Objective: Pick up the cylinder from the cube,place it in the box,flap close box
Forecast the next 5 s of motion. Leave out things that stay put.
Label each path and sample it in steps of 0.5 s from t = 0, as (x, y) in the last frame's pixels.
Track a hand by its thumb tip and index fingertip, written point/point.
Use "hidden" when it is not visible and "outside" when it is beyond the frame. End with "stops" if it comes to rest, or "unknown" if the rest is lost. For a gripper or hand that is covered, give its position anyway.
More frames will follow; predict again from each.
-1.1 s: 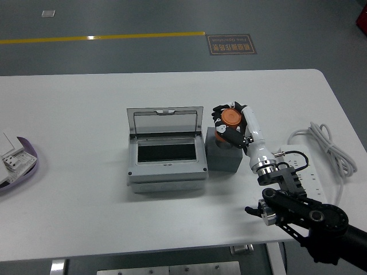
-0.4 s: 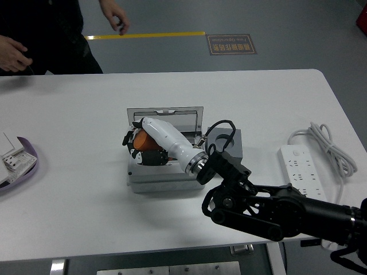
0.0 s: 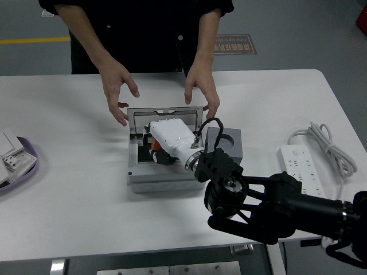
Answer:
orange cylinder: (165, 146) (163, 145) (166, 151) (171, 151) stops
transparent hinged box lid: (165, 121) (165, 120) (165, 120) (165, 122) (165, 122) (165, 137) (166, 150) stops
white and black robot hand: (150, 151)/(144, 142) (149, 150)/(140, 136) (132, 158)/(138, 142) (139, 108)/(150, 90) (149, 121)/(157, 106) (158, 145)/(166, 127) (162, 141)/(164, 130) (192, 118)/(189, 109) (236, 99)/(233, 84) (260, 79)/(265, 67) (279, 74)/(287, 63)
human hand on the left: (138, 96)/(125, 125) (145, 105)/(127, 136) (144, 107)/(127, 137) (145, 107)/(127, 137) (145, 107)/(127, 137) (145, 113)/(124, 141) (94, 73)/(78, 101) outside outside outside outside
human hand on the right: (188, 103)/(209, 119) (183, 104)/(207, 128) (186, 105)/(205, 128) (186, 102)/(204, 130) (189, 99)/(210, 125) (188, 107)/(212, 123) (156, 88)/(169, 96) outside outside outside outside

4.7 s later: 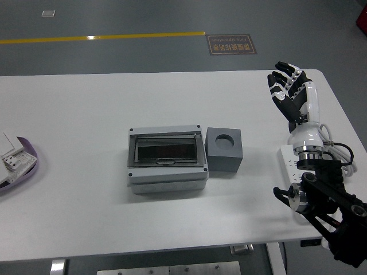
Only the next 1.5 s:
white and black robot hand: (270, 76)/(277, 64) (285, 72)/(293, 62) (287, 73)/(295, 65) (279, 78)/(284, 68)

